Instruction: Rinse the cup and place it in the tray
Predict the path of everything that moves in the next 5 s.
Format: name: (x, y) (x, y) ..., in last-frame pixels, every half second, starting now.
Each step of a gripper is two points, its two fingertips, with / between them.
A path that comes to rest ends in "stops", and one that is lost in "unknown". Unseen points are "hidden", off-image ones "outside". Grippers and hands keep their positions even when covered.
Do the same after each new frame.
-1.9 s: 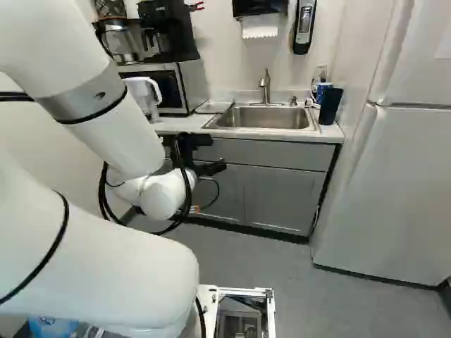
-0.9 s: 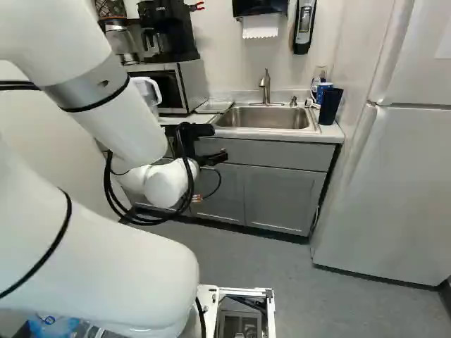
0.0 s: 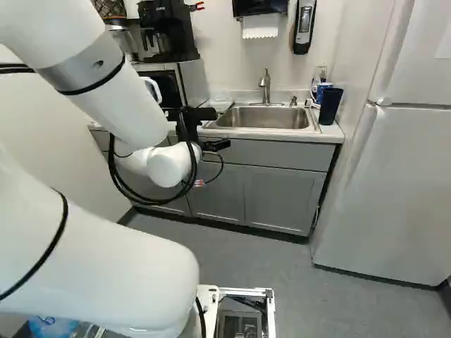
black robot gripper: (198, 138)/(230, 142) (200, 132)/(232, 135) (203, 127)/(235, 130) (204, 119)/(237, 121) (206, 110)/(238, 112) (207, 102)/(239, 103) (207, 93)/(239, 93) (207, 83)/(239, 83) (206, 73)/(239, 72) (206, 63)/(239, 61) (206, 58)/(239, 57)

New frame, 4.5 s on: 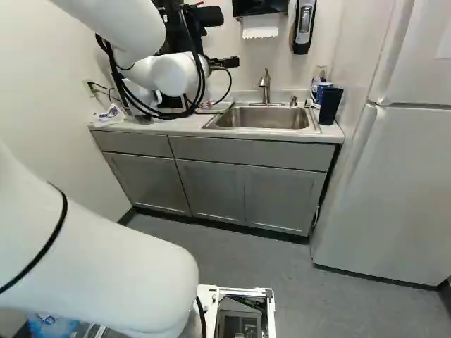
dark blue cup: (330, 106) (330, 106) (330, 106) (330, 106) (333, 109) (338, 112) (340, 114) (332, 115) (317, 116) (302, 116) (290, 118)
metal faucet handle: (267, 74) (267, 74) (267, 74) (267, 74) (266, 74) (265, 74) (264, 75) (254, 76) (238, 78) (223, 80) (210, 82)
black robot gripper: (206, 63)/(239, 61) (206, 58)/(239, 57) (206, 53)/(238, 52) (206, 49)/(238, 48) stops

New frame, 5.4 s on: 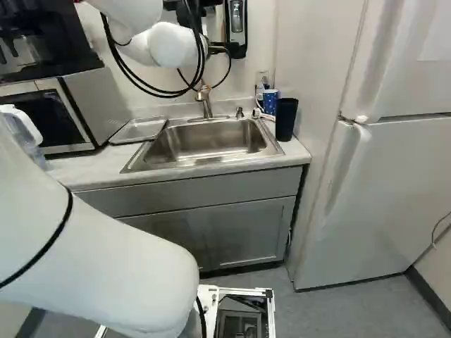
black robot gripper: (206, 49)/(238, 48) (206, 49)/(238, 48) (206, 52)/(238, 52) (206, 56)/(237, 56) (206, 63)/(237, 65) (206, 68)/(235, 70) (205, 71)/(233, 73) (205, 75)/(233, 77) (205, 78)/(232, 80) stops

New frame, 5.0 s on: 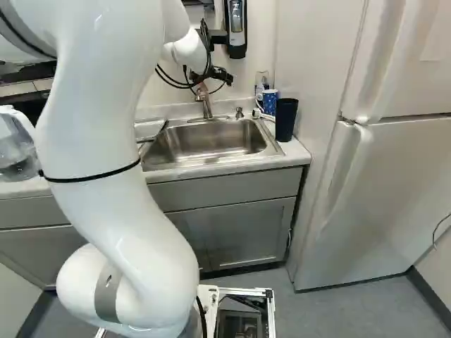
black robot gripper: (205, 80)/(232, 82) (206, 78)/(232, 80) (206, 73)/(233, 75) (206, 71)/(233, 73) (204, 72)/(230, 73) (200, 73)/(228, 75) (196, 78)/(224, 80) (195, 86)/(224, 89) (194, 94)/(224, 97) (193, 100)/(224, 104) (196, 102)/(227, 106)

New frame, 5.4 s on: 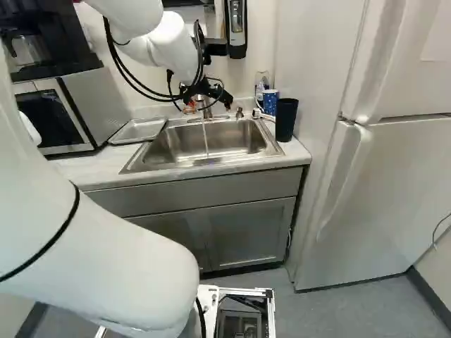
black robot gripper: (199, 103)/(230, 107) (211, 104)/(241, 108) (222, 105)/(252, 109) (228, 107)/(258, 113) (229, 109)/(258, 118) (237, 112)/(264, 125) (248, 115)/(274, 131) (252, 117)/(279, 132) (252, 120)/(282, 129) (252, 122)/(284, 126) (257, 121)/(288, 125)

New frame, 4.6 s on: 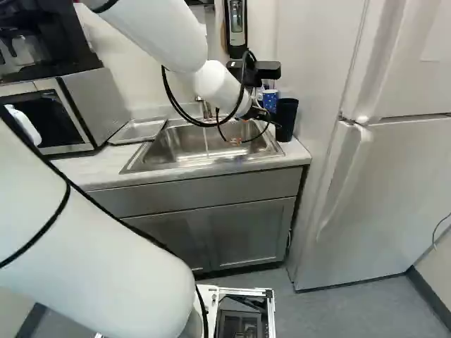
black robot gripper: (252, 122)/(284, 126) (258, 121)/(290, 125) (264, 121)/(295, 125) (269, 120)/(300, 123) (272, 117)/(303, 121) (273, 119)/(303, 123) (274, 118)/(305, 121) (276, 117)/(307, 120) (276, 123)/(306, 127) (278, 123)/(302, 126) (280, 121)/(299, 123)

